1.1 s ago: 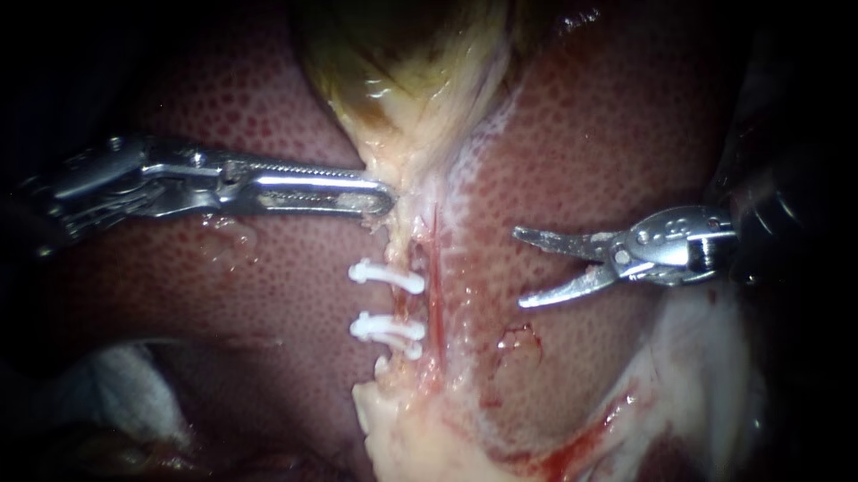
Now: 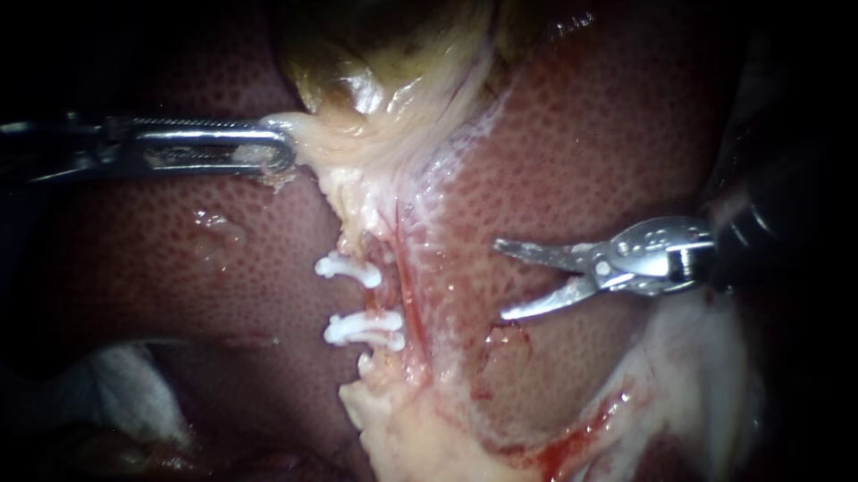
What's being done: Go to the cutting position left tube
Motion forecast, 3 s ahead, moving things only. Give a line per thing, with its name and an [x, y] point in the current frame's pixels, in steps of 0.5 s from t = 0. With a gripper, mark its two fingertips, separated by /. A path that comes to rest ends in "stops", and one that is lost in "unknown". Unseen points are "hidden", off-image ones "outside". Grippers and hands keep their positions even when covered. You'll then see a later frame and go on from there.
right gripper: [495, 244]/[500, 316] [417, 264]/[415, 330] [371, 275]/[363, 336] [346, 280]/[332, 336] [331, 288]/[326, 348] [310, 287]/[306, 344] [304, 285]/[300, 341]

